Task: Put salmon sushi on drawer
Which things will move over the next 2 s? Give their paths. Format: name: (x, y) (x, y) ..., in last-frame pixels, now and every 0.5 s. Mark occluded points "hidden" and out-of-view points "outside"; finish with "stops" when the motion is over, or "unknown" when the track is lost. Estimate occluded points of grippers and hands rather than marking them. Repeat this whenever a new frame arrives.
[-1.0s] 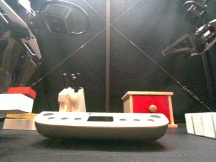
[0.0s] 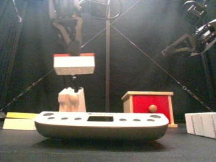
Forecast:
toy salmon sushi: (74, 64) (111, 70) (130, 84) (135, 87) (137, 89)
robot's left gripper: (75, 48) (107, 58) (126, 73) (132, 76) (133, 78)

